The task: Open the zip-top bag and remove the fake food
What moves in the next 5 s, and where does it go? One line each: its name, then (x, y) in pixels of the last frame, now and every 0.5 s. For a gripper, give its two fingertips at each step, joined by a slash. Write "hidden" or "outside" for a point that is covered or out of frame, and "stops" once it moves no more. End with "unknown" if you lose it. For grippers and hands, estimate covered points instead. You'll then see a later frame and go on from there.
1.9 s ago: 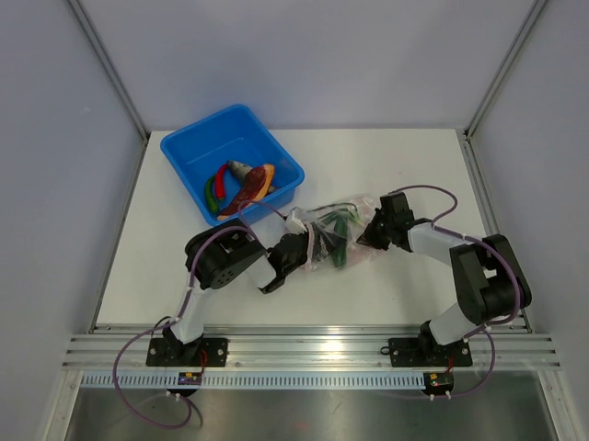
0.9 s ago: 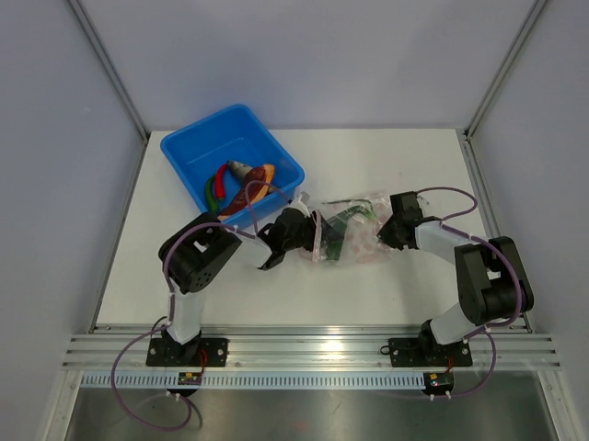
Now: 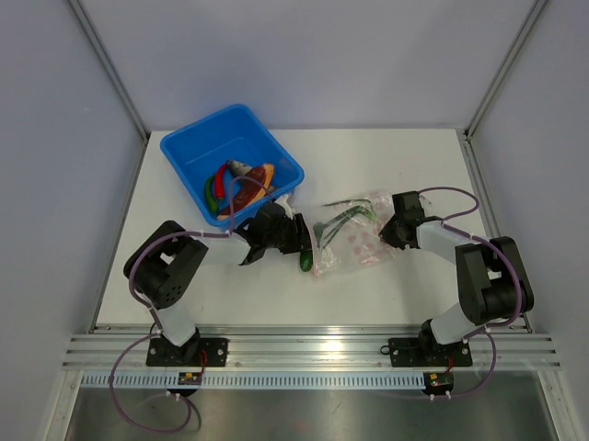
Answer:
clear zip-top bag with pink dots: (348, 232) (345, 233) (341, 234) (341, 235) stops
dark green toy cucumber: (306, 244) (298, 246) (275, 256) (257, 221) (239, 186) (232, 182) (234, 186) (236, 188) stops
robot's left gripper: (308, 247)/(318, 245) (296, 246)/(307, 246) (271, 255)/(283, 255) (259, 213)/(273, 212) (236, 183)/(249, 179) (224, 183)/(236, 177) (226, 186)/(238, 181) (226, 195)/(245, 187) (224, 180)/(244, 172) (243, 196)/(263, 189) (267, 246)/(284, 245)

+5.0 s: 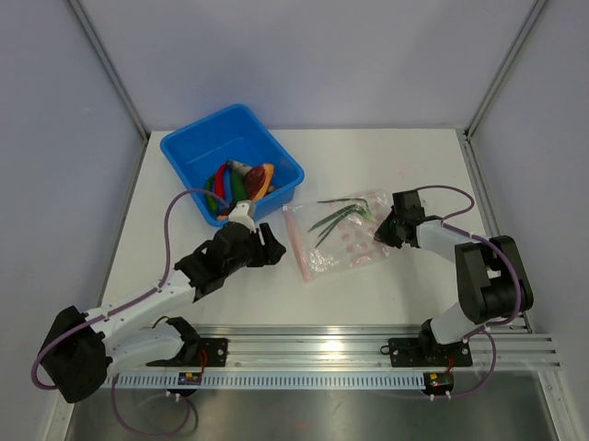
robot's left gripper: (267, 249)/(284, 248) (281, 255)/(291, 254) (300, 248)/(308, 246) (308, 242)/(322, 238) (311, 239)/(325, 235) (300, 233)/(319, 233) (304, 219)/(322, 228) (304, 226)/(319, 237) (307, 230)/(321, 243) (314, 229)/(328, 242) (321, 232)/(327, 237)

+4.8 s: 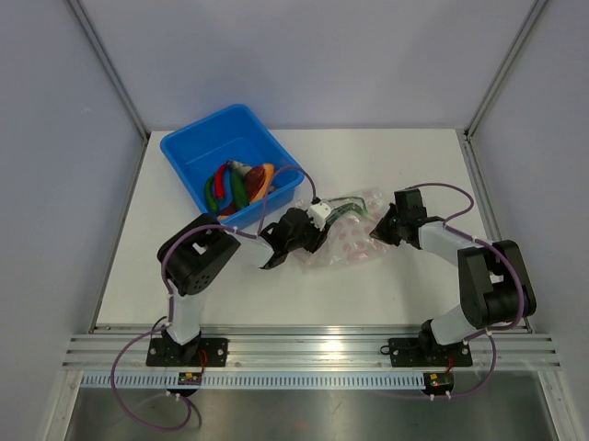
robot's left gripper: (320, 232)/(327, 238) (323, 235)/(324, 235) (317, 230)/(317, 230) (315, 232)/(315, 233) (314, 232)/(315, 232) (314, 231)/(315, 231) (314, 230)/(315, 230) (314, 229)/(315, 230) (313, 228)/(316, 230) (310, 224)/(322, 231) (308, 222)/(330, 237)
robot's right gripper: (372, 234)/(372, 234) (372, 234)/(372, 234) (378, 236)/(378, 236) (376, 223)/(388, 232) (374, 206)/(393, 217) (379, 217)/(379, 217) (392, 217)/(392, 217) stops

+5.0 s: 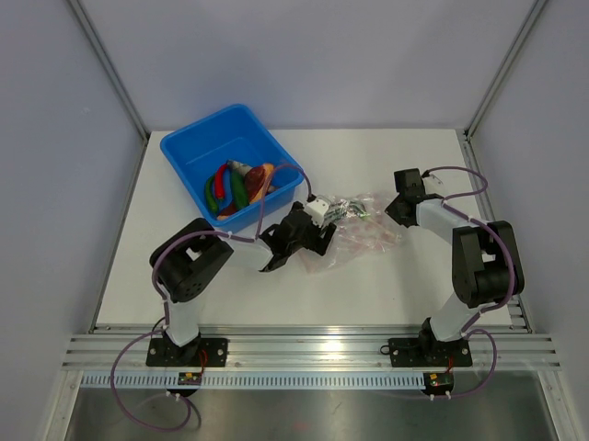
toy green onion: (353, 219) (353, 219) (352, 219) (346, 224) (343, 228) (348, 229) (350, 229) (353, 228) (354, 228) (353, 227) (337, 221)
robot's left gripper: (308, 223)/(330, 237) (319, 228)/(322, 230) (318, 230)/(318, 230) (304, 228)/(304, 228) (295, 227)/(295, 227) (301, 225)/(313, 230) (308, 228)/(320, 236) (317, 230)/(328, 238) (323, 236)/(324, 238) (322, 234)/(323, 235) (302, 222)/(303, 223)
robot's right gripper: (394, 215)/(394, 215) (393, 216)/(393, 216) (394, 216)/(394, 216) (402, 220)/(402, 220) stops

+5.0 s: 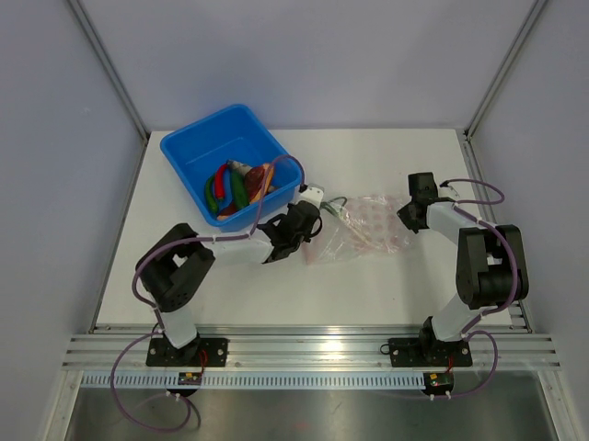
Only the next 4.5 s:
toy green onion: (338, 221) (312, 221) (286, 204) (264, 176) (251, 170) (240, 171) (244, 171) stops
robot's left gripper: (302, 222)/(303, 223) (278, 230)/(280, 231) (256, 230)/(257, 230) (241, 182)/(242, 182) (201, 161)/(202, 161) (210, 168)/(211, 168) (215, 172)/(222, 169) (209, 176)/(236, 163) (207, 176)/(234, 163) (204, 200)/(229, 192)
robot's right gripper: (405, 221)/(405, 221) (406, 221)/(406, 221) (407, 222)/(407, 222) (407, 222)/(407, 222) (405, 222)/(405, 222) (402, 223)/(402, 223) (401, 222)/(401, 222) (400, 220)/(402, 222) (398, 191)/(420, 212) (404, 184)/(430, 201)

